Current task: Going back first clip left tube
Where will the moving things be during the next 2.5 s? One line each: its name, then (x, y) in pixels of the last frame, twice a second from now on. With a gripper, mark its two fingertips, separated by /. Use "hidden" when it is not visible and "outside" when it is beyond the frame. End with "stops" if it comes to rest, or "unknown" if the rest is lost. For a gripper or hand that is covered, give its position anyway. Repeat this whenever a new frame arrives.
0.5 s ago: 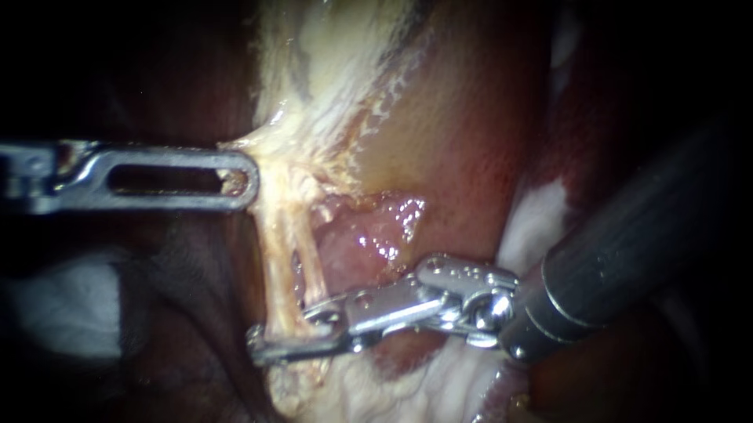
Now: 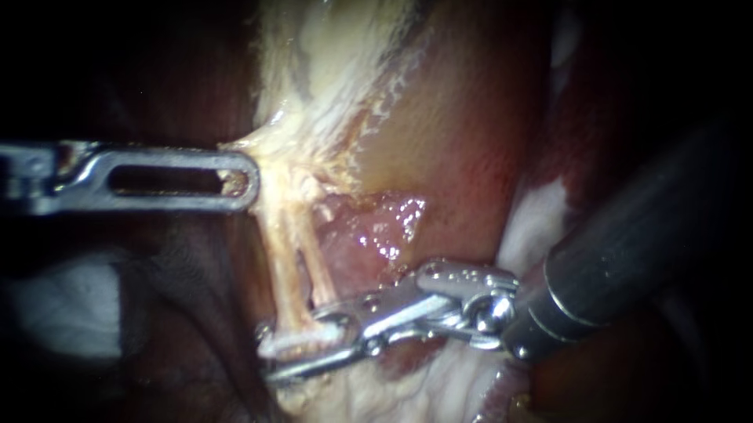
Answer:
white surgical clip: (300, 340) (307, 334) (314, 328) (309, 325) (312, 331) (333, 336)
pale gallbladder with tubes: (324, 129) (325, 129) (327, 129) (327, 129) (329, 132) (344, 136)
left gripper: (258, 182)/(249, 176) (261, 184)/(252, 178) (264, 187)/(255, 180) (263, 186)/(255, 180) (271, 190)/(262, 184) (305, 208)/(295, 201)
right gripper: (261, 331)/(267, 378) (275, 319)/(283, 380) (288, 307)/(299, 381) (340, 286)/(343, 368) (419, 252)/(431, 341) (459, 224)/(472, 315)

